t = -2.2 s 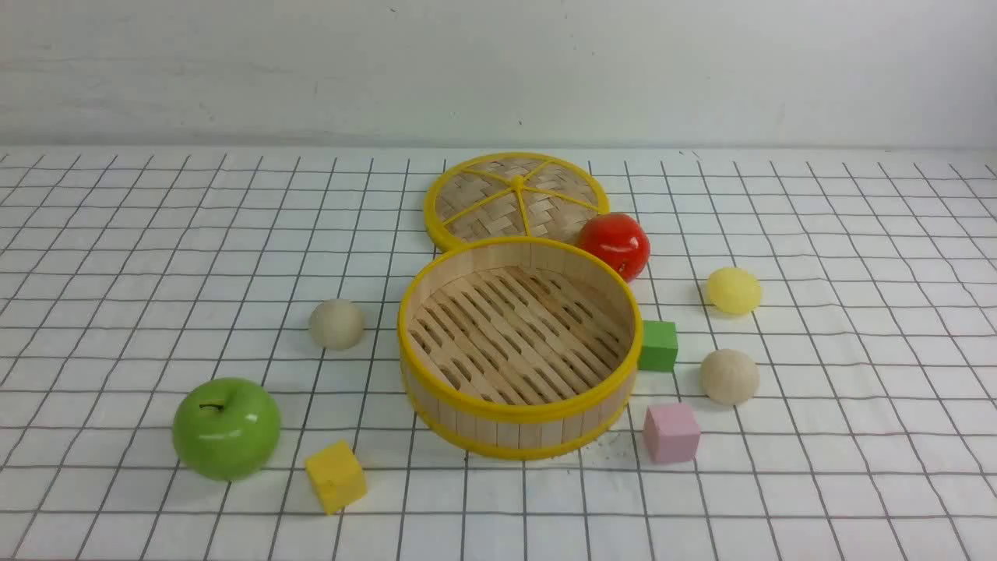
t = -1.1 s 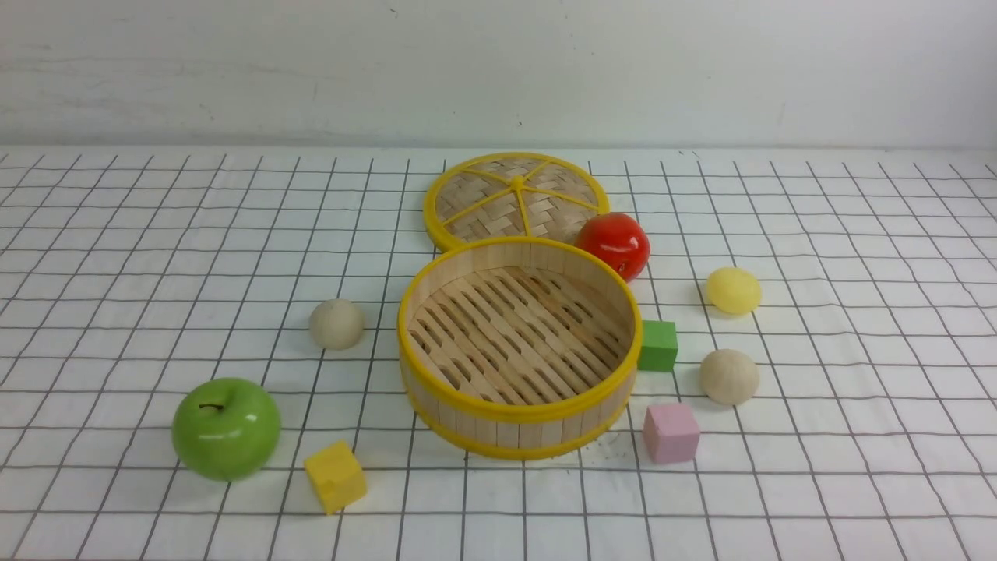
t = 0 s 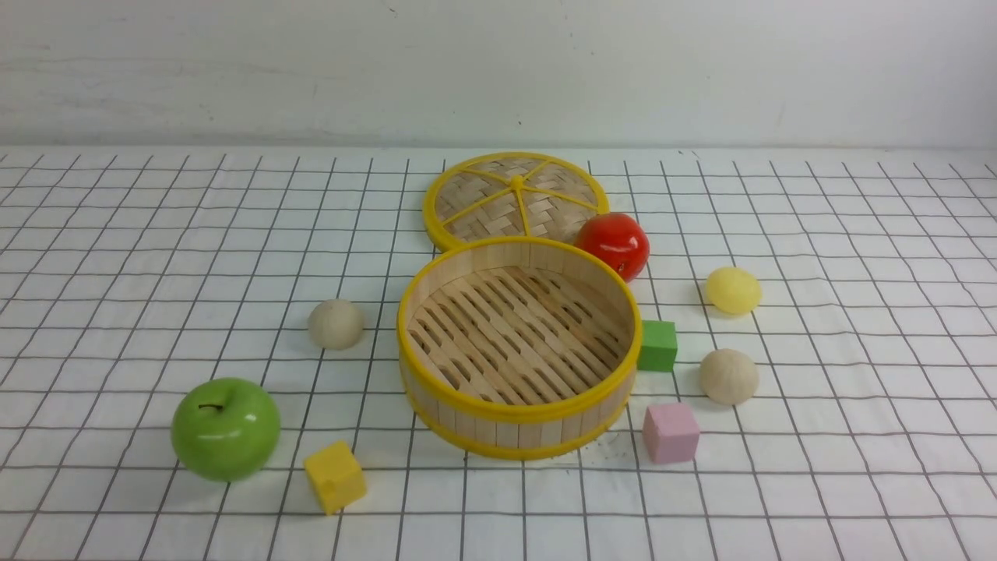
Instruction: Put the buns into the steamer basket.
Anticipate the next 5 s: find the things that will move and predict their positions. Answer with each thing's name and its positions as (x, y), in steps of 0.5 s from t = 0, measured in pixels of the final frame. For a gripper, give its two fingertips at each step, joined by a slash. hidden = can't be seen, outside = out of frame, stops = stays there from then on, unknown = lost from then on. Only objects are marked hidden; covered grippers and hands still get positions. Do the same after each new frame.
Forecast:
white bun: (336, 324) (336, 324) (336, 324) (336, 324) (337, 325) (338, 325) (370, 275) (469, 288) (503, 347) (505, 362) (507, 363)
robot's left gripper: outside outside (111, 261)/(143, 242) (309, 223)/(337, 221) (326, 285)/(353, 280) (336, 305)/(361, 300) (356, 283)/(357, 283) (493, 233)/(494, 233) (514, 330)/(527, 328) (480, 289)/(552, 278) (355, 134)/(420, 126)

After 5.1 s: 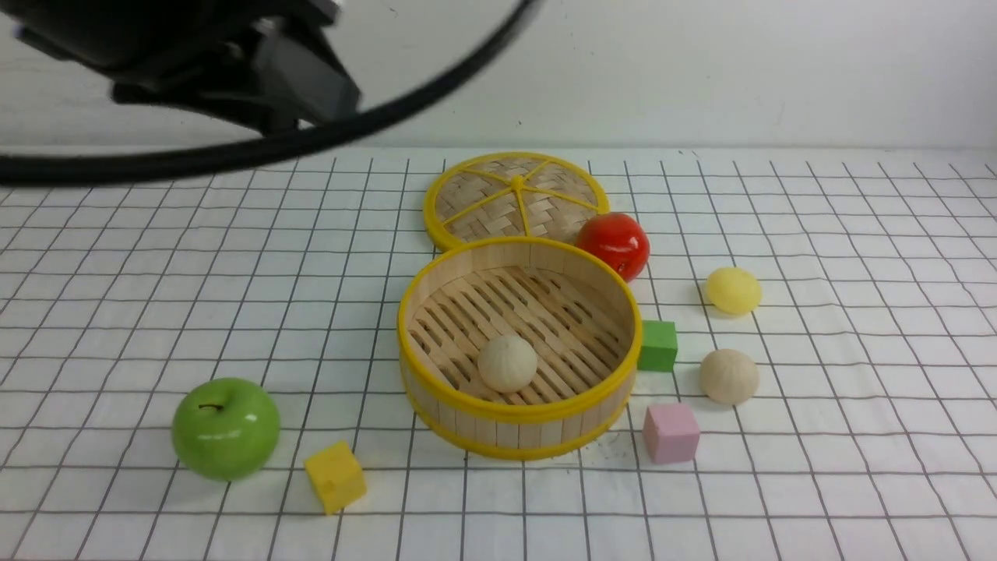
robot's left gripper: (304, 80)/(356, 72) outside outside outside outside outside stops

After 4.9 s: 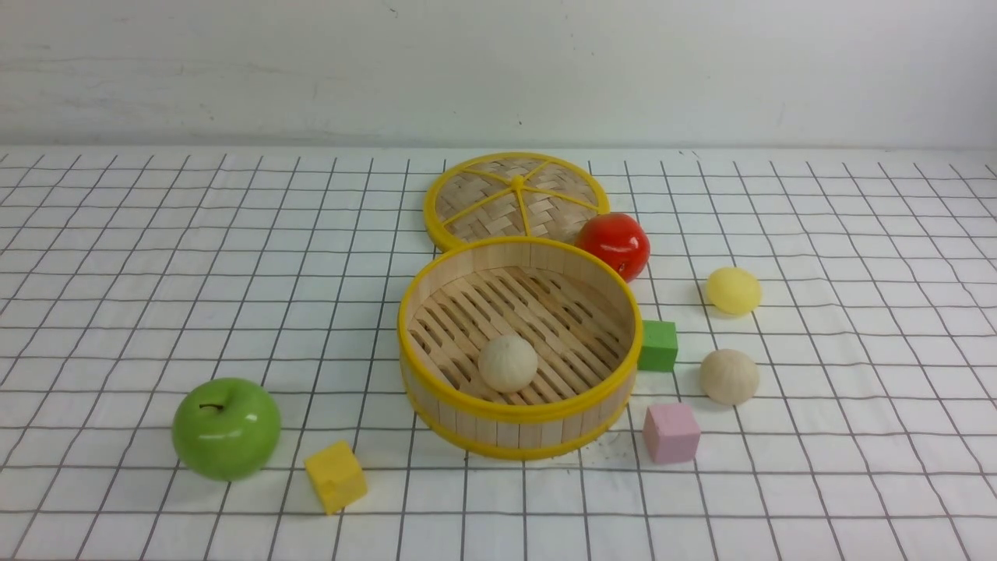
white bun: (728, 376) (728, 376) (728, 376) (728, 376) (728, 376) (728, 376) (728, 376) (728, 376) (728, 378) (729, 382) (699, 262)
robot's right gripper: outside outside outside outside outside (915, 347)/(951, 349) (732, 346)/(770, 338) (709, 353)/(746, 347) (713, 355)/(750, 350) (729, 371)/(733, 370) (702, 247)/(706, 248)

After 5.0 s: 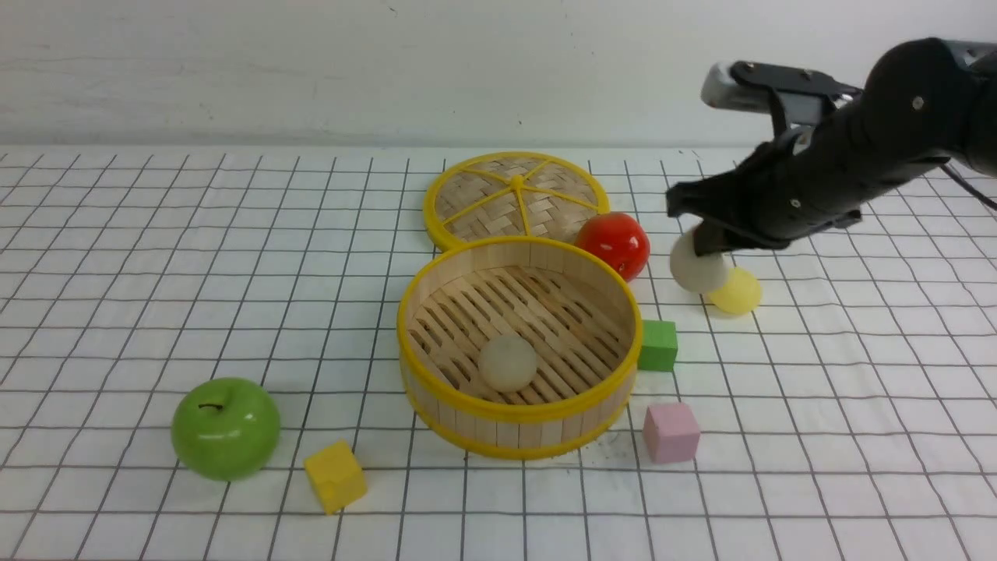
white bun: (699, 262) (623, 320) (591, 345) stops
yellow bun: (732, 291) (732, 291) (732, 291) (732, 291) (732, 291) (732, 291) (732, 293) (731, 290) (573, 234) (520, 298) (518, 294)
robot's right gripper: (702, 247)/(706, 248) (592, 309)/(596, 309) (567, 318)/(607, 320) (675, 250)/(732, 245) (718, 251)/(751, 252) (719, 256)/(748, 257) (718, 274)/(747, 274) (729, 266)/(731, 267) (588, 198)/(590, 198) (513, 276)/(520, 275) (553, 226)/(585, 215)

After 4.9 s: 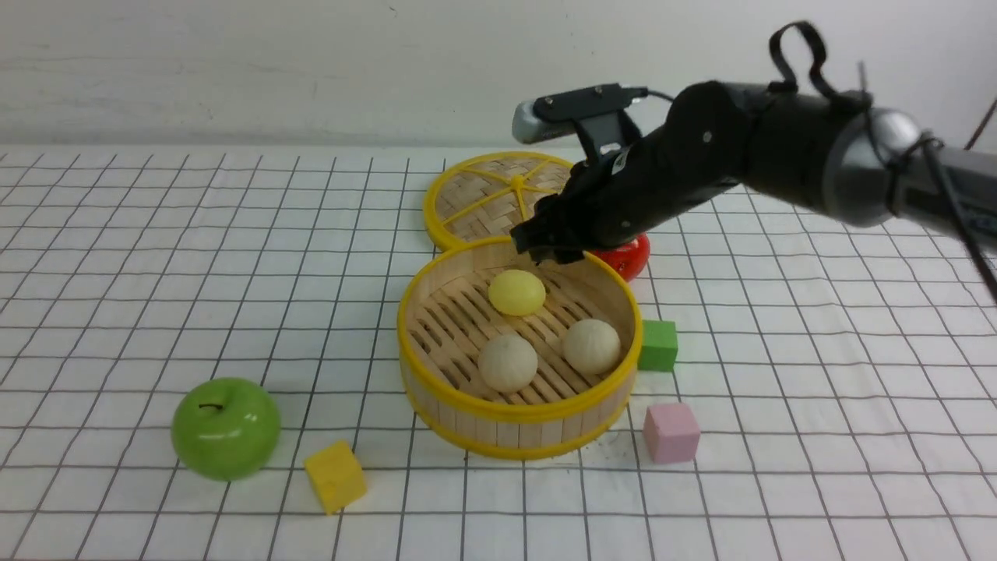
robot's right gripper: (529, 249)/(559, 238) (799, 113)/(810, 111) outside outside outside outside outside outside outside outside outside

